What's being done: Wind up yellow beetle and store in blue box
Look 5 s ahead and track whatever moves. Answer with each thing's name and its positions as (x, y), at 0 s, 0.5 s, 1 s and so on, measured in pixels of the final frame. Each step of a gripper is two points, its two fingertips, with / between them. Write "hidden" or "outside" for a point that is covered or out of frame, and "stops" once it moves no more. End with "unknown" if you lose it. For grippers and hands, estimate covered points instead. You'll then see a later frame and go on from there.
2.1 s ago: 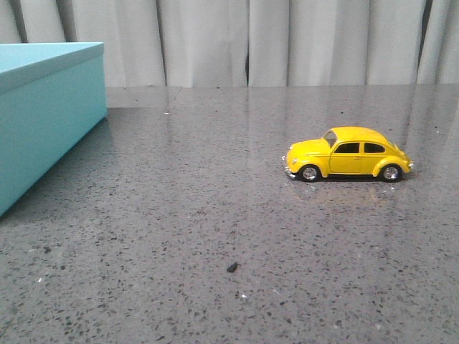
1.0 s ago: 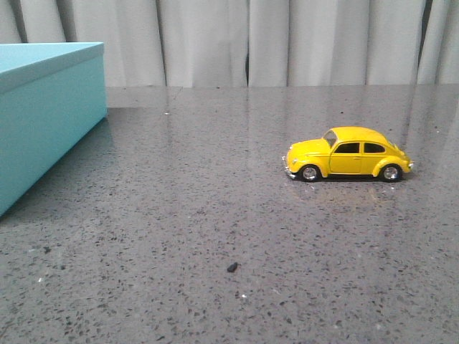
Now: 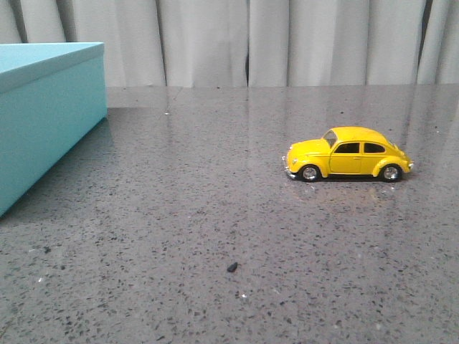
right gripper: outside outside outside outside outside outside outside outside outside (374, 90)/(389, 95) (354, 106)/(369, 110)

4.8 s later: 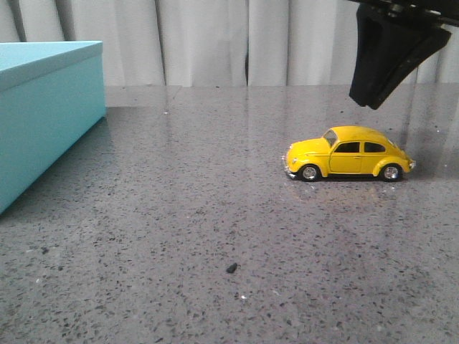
yellow toy beetle car: (348, 154) (348, 154) (350, 154) (368, 154) (380, 154) (402, 154) (440, 154) hidden (316, 152) (226, 152) (112, 151)
right gripper: (358, 102)/(373, 107) (347, 114)/(362, 118) (342, 124)/(356, 128) (339, 132)/(354, 136) (340, 137)/(353, 141) (357, 139)/(368, 143) (393, 140)/(404, 143) outside outside outside outside

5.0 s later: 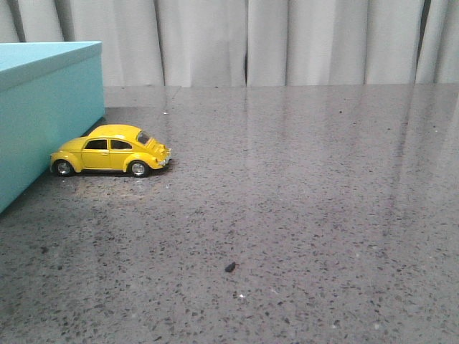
yellow toy beetle car: (111, 151) (111, 151) (111, 151) (111, 151) (120, 140) hidden hidden hidden hidden hidden hidden
left gripper: outside (92, 82)/(103, 59) (109, 122)/(123, 94) (116, 155)/(128, 128) (127, 142)/(134, 115) outside outside outside outside outside outside

